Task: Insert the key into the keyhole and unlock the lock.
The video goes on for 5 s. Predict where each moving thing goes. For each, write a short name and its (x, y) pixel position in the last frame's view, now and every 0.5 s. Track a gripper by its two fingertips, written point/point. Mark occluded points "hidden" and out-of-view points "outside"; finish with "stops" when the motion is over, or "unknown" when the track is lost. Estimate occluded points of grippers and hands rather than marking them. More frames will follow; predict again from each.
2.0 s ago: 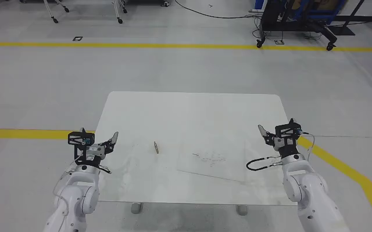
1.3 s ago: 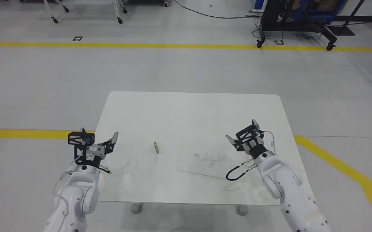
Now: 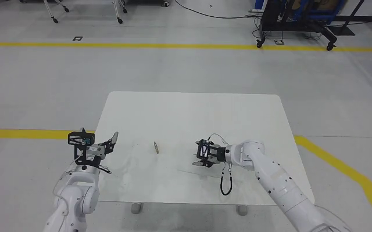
small silver key: (196, 155) hidden hidden hidden hidden hidden hidden hidden hidden hidden (201, 140)
robot's left gripper: (82, 129)/(120, 133) (82, 129)/(120, 133) (82, 129)/(120, 133) (105, 130)/(137, 142) (156, 138)/(173, 167) (166, 138)/(183, 165) (168, 137)/(185, 162) (167, 131)/(186, 156) (169, 128)/(190, 151) (170, 130)/(190, 152) (162, 115)/(187, 134)
robot's right gripper: (194, 166)/(198, 142) (193, 154)/(193, 154) (191, 151)/(191, 151) (191, 150)/(191, 150) (191, 151)/(191, 151) (190, 152)/(190, 152) (193, 146)/(194, 146) (194, 147)/(194, 147) (193, 148)/(193, 148) (195, 146)/(195, 146) (201, 140)/(201, 140)

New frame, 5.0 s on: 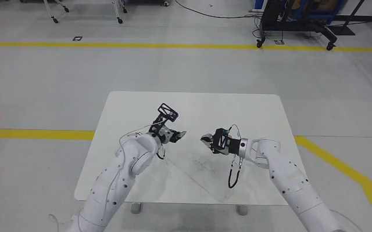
small silver key: (201, 140) (198, 137) (196, 134) (191, 131) (187, 130) (186, 129) (185, 129) (184, 128) (187, 124) (190, 119) (190, 119)
robot's left gripper: (162, 115)/(187, 134) (145, 112)/(173, 132) (158, 120)/(165, 126) (176, 125)/(178, 131) (184, 129)/(186, 132) (186, 130)/(187, 132) (185, 132)/(186, 132) (182, 128)/(182, 128) (181, 127)/(181, 127) (161, 118)/(170, 125) (144, 142)/(169, 156)
robot's right gripper: (201, 140)/(201, 140) (200, 139)/(200, 139) (206, 126)/(206, 125) (193, 126)/(193, 126) (188, 125)/(188, 125) (186, 125)/(186, 125) (187, 125)/(187, 125) (186, 128)/(186, 128) (185, 130)/(185, 130) (194, 121)/(193, 121) (194, 121)/(193, 121)

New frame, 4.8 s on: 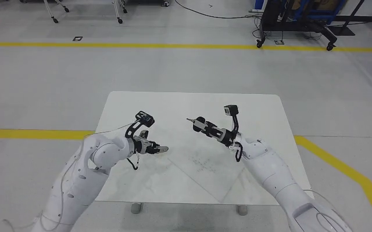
small silver key: (190, 119) (190, 119) (190, 119) (190, 119) (190, 118) (190, 115) (190, 112) (184, 113) (183, 121) (186, 122) (193, 124)
brass padlock: (156, 147) (156, 147) (156, 147) (158, 146) (162, 144) (169, 140) (175, 137) (179, 134) (174, 130) (175, 122) (178, 117)
robot's left gripper: (146, 135)/(169, 150) (142, 142)/(169, 152) (146, 143)/(165, 150) (157, 144)/(157, 145) (161, 136)/(161, 136) (160, 126)/(160, 126) (175, 131)/(175, 131) (179, 131)/(179, 131) (178, 125)/(178, 125) (179, 120)/(179, 120) (182, 111)/(182, 111)
robot's right gripper: (194, 121)/(193, 121) (194, 121)/(193, 121) (194, 121)/(193, 121) (194, 121)/(193, 121) (194, 121)/(193, 121) (194, 121)/(193, 121) (194, 117)/(194, 117) (187, 115)/(187, 115) (185, 126)/(185, 126) (188, 124)/(187, 124) (199, 127)/(199, 127)

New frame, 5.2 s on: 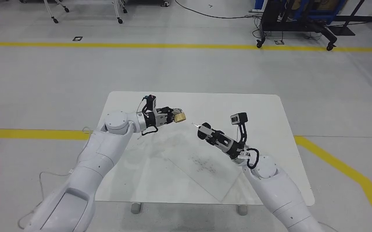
small silver key: (196, 125) (193, 126) (187, 129) (191, 126) (189, 125) (189, 123) (189, 122) (188, 120) (186, 123) stops
brass padlock: (179, 115) (181, 115) (184, 118) (185, 118) (185, 118) (186, 118) (187, 117) (185, 114) (184, 116) stops
robot's left gripper: (182, 111)/(182, 111) (182, 111)/(182, 111) (187, 114)/(187, 114) (187, 115)/(187, 114) (187, 114)/(187, 114) (189, 115)/(189, 114) (190, 114)/(190, 114) (187, 108)/(187, 107) (188, 111)/(188, 111) (190, 114)/(190, 113) (190, 114)/(190, 114)
robot's right gripper: (199, 127)/(199, 127) (196, 127)/(196, 128) (190, 131)/(190, 131) (193, 127)/(193, 127) (189, 127)/(190, 128) (188, 125)/(188, 125) (189, 121)/(189, 129) (192, 124)/(186, 137) (192, 123)/(185, 134) (188, 122)/(184, 129) (189, 123)/(188, 123)

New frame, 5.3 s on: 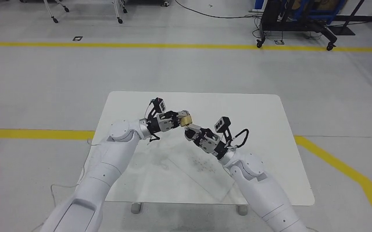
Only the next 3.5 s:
small silver key: (187, 125) (189, 124) (191, 123) (192, 123) (188, 133) (193, 147) (199, 158) (197, 158)
brass padlock: (185, 118) (186, 118) (186, 118) (186, 117) (186, 125) (192, 139) (198, 151) (198, 150)
robot's left gripper: (189, 114)/(189, 113) (190, 114)/(190, 114) (189, 112)/(188, 112) (187, 110)/(187, 110) (188, 115)/(188, 115) (196, 147)/(196, 147) (190, 148)/(202, 147) (183, 128)/(201, 126)
robot's right gripper: (189, 123)/(186, 128) (186, 127)/(186, 127) (191, 122)/(191, 123) (193, 122)/(192, 122) (227, 104)/(206, 125) (248, 101)/(223, 120) (248, 101)/(223, 120) (272, 92)/(241, 106)

